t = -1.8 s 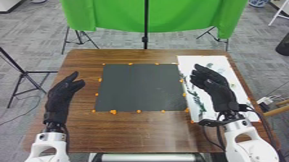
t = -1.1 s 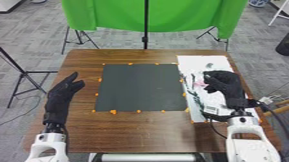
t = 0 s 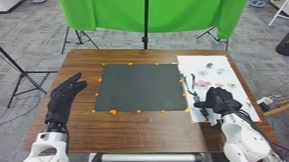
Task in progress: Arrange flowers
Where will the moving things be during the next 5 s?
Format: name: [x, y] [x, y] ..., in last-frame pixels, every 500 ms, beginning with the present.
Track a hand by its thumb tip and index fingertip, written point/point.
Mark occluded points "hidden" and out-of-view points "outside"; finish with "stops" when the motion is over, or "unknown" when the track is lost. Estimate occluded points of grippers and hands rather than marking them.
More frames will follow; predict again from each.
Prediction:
leafy green sprig: [199, 104] [199, 105] [199, 104] [196, 90] [168, 93] [140, 96] [123, 97] stops
left robot hand: [70, 85]/[80, 73] [71, 86]/[81, 73] [72, 86]/[82, 74] [69, 84]/[79, 72] [70, 86]/[81, 75] [70, 88]/[82, 78] [73, 88]/[85, 78] [75, 87]/[86, 77] [73, 87]/[85, 77] [71, 88]/[83, 78] [71, 89]/[83, 79]
right robot hand: [194, 105]/[207, 97] [197, 108]/[202, 100] [200, 107]/[203, 101] [190, 84]/[194, 84] [163, 87]/[168, 87] [137, 90]/[141, 90] [119, 91]/[124, 91] [116, 89]/[123, 87] [113, 86]/[125, 84] [119, 88]/[129, 84] [128, 98]/[136, 92]

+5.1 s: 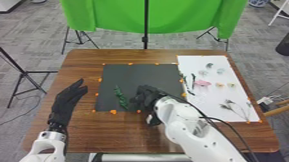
thin branching sprig with buds: [238, 109] [238, 109] [238, 109] [238, 109] [238, 109] [238, 109] [235, 104] [170, 76] [135, 90] [133, 98] [134, 100]
left robot hand: [71, 90]/[83, 79] [71, 90]/[83, 79] [71, 90]/[83, 79] [71, 90]/[83, 80] [70, 90]/[82, 81] [71, 90]/[83, 81] [71, 90]/[83, 81] [72, 90]/[84, 80] [73, 90]/[85, 80] [75, 90]/[88, 80] [76, 90]/[89, 80]
right robot hand: [130, 100]/[137, 94] [121, 103]/[128, 96] [111, 107]/[118, 98] [149, 88]/[156, 82] [229, 85]/[240, 78] [232, 108]/[241, 103] [233, 102]/[237, 100] [171, 77]/[175, 75] [135, 89]/[138, 87] [129, 96]/[135, 90] [127, 94]/[135, 89]

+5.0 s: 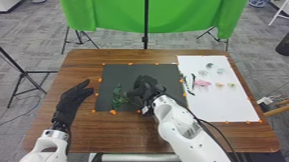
dark V-shaped sprig: [188, 83] [188, 83] [188, 83] [188, 83] [188, 83] [188, 83] [188, 83] [188, 83] [188, 83] [182, 82] [175, 86]
right robot hand: [127, 94]/[135, 89] [142, 93]/[151, 88] [139, 103]/[147, 98] [139, 103]/[148, 98] [163, 86]/[173, 81] [179, 78]/[188, 72] [182, 82]/[189, 77] [185, 86]/[190, 81] [186, 86]/[188, 82] [179, 83]/[182, 80] [173, 87]/[177, 84]

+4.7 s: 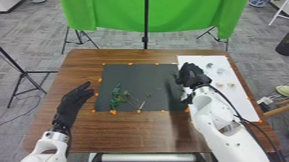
dark V-shaped sprig: [179, 81] [172, 89] [164, 96] [162, 97] stops
pink flower: hidden hidden [201, 85] [201, 85] [201, 85] [201, 85] [201, 85] [181, 79] [157, 71] [133, 64] [120, 77]
left robot hand: [76, 91]/[89, 82] [77, 91]/[90, 82] [78, 91]/[91, 82] [78, 91]/[91, 82] [78, 91]/[91, 82] [78, 91]/[91, 82] [78, 92]/[91, 83] [71, 90]/[85, 83] [62, 87]/[77, 82] [52, 85]/[69, 82] [53, 84]/[70, 81]
right robot hand: [177, 82]/[180, 79] [170, 90]/[175, 87] [164, 99]/[169, 95] [162, 96]/[170, 93] [160, 96]/[169, 92] [168, 90]/[178, 85] [196, 87]/[202, 79] [184, 81]/[187, 73] [160, 74]/[160, 67] [135, 66]/[134, 61] [120, 78]/[118, 73]

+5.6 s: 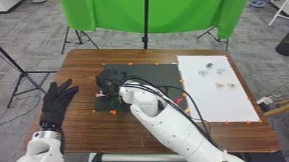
small peach flower: [219, 85] [219, 85] [219, 85] [219, 85] hidden hidden hidden hidden hidden hidden [116, 81]
right robot hand: [103, 92]/[99, 86] [139, 88]/[139, 83] [176, 85]/[179, 79] [212, 81]/[219, 76] [219, 86]/[221, 83] [185, 83]/[186, 80] [152, 80]/[151, 77] [118, 77]/[116, 73] [116, 76]/[114, 72] [117, 78]/[114, 74] [115, 76]/[114, 70]

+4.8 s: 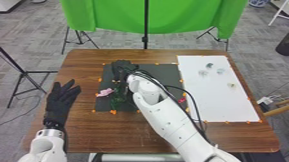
small pale yellow flower: [232, 86] [232, 86] [232, 86] [232, 86] hidden [151, 63] [119, 81] [116, 91] [121, 96] stops
left robot hand: [57, 82]/[74, 80] [56, 85]/[72, 83] [54, 87]/[71, 85] [56, 86]/[71, 83] [58, 87]/[68, 79] [53, 85]/[68, 79] [55, 82]/[70, 78] stops
right robot hand: [116, 79]/[113, 74] [133, 69]/[135, 61] [211, 58]/[219, 50] [227, 82]/[234, 76] [228, 85]/[232, 83] [166, 68]/[166, 64] [121, 81]/[119, 76] [117, 90]/[113, 85] [120, 92]/[115, 86] [123, 89]/[122, 81] [168, 53]/[169, 45]

